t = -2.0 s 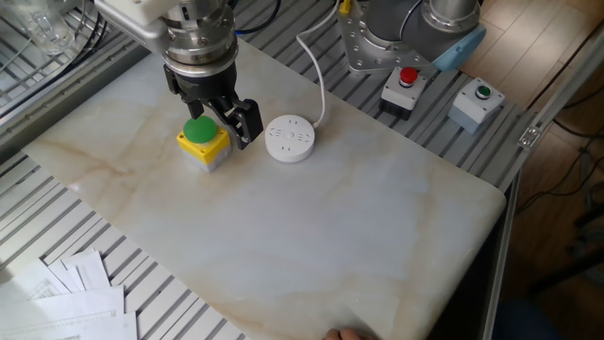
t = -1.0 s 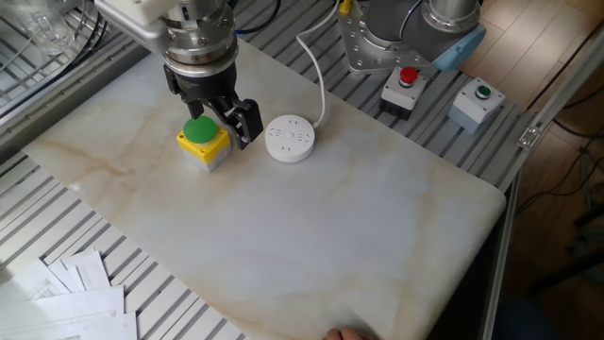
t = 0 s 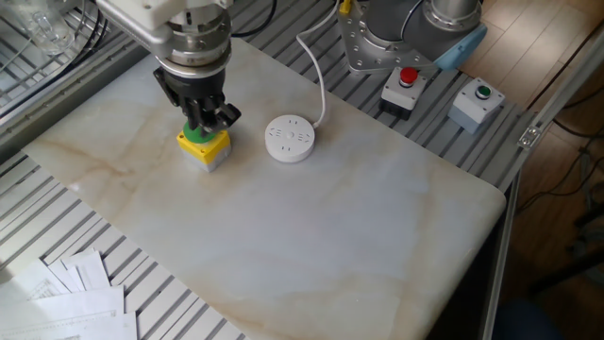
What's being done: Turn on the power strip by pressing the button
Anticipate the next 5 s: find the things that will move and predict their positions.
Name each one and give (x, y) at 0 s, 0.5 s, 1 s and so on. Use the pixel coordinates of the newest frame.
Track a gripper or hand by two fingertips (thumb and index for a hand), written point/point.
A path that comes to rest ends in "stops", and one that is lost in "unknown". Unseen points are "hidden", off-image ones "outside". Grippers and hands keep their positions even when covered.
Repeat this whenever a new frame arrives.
round white power strip: (290, 139) (290, 139) (290, 139) (290, 139) (290, 139) (290, 139) (290, 139) (290, 139) (276, 151) (248, 177) (243, 178)
gripper: (203, 128)/(202, 128) (201, 122)/(201, 122) (212, 121)/(211, 120) (208, 117)/(208, 117) (216, 114)/(215, 114) (212, 106)/(212, 106) (223, 108)/(223, 108) (251, 116)/(250, 115) (271, 116)/(271, 116) (258, 111)/(257, 111) (229, 106)/(228, 106)

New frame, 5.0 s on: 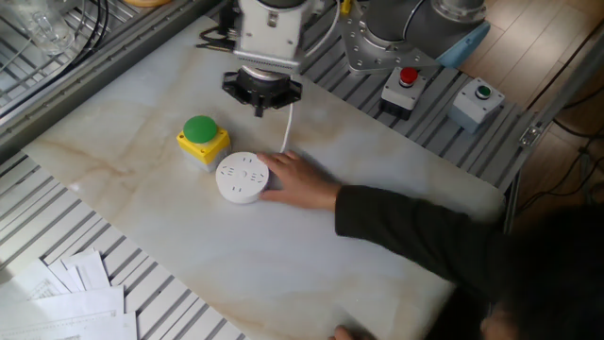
round white power strip: (243, 178) (243, 178) (243, 178) (244, 175) (248, 175) (255, 178) (259, 183) (253, 176) stops
hand on the left: (332, 338)/(340, 328) (332, 338)/(340, 328) (332, 338)/(340, 328) (332, 338)/(339, 329) (332, 338)/(338, 330) (331, 338)/(338, 330) (418, 260)/(404, 243) (394, 232)/(387, 227) (393, 234)/(385, 228) outside outside
hand on the right: (261, 195)/(259, 156) (261, 195)/(259, 156) (261, 195)/(259, 156) (333, 232)/(329, 203) (332, 221)/(328, 200) (283, 179)/(279, 162) (288, 176)/(285, 164) (301, 181)/(286, 165) (292, 178)/(280, 164) (284, 173)/(276, 162) (281, 171)/(276, 161)
gripper: (247, 106)/(246, 106) (226, 111)/(225, 111) (231, 128)/(230, 128) (234, 148)/(233, 148) (231, 149)/(231, 149) (232, 142)/(231, 142) (232, 157)/(232, 157) (244, 168)/(244, 168) (255, 176)/(255, 176) (253, 177)/(252, 177) (250, 175)/(249, 175)

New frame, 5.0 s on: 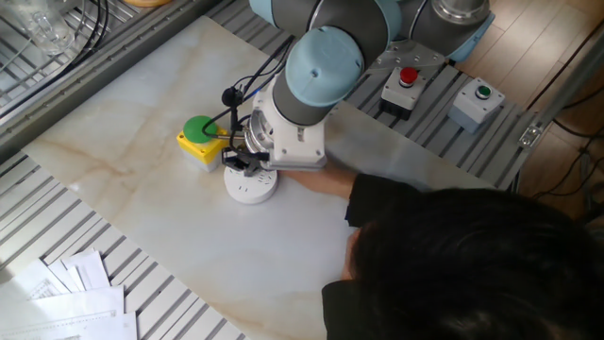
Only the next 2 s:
gripper: (250, 172)/(249, 172) (252, 172)/(251, 172) (260, 164)/(260, 164) (244, 148)/(244, 148) (235, 154)/(234, 153)

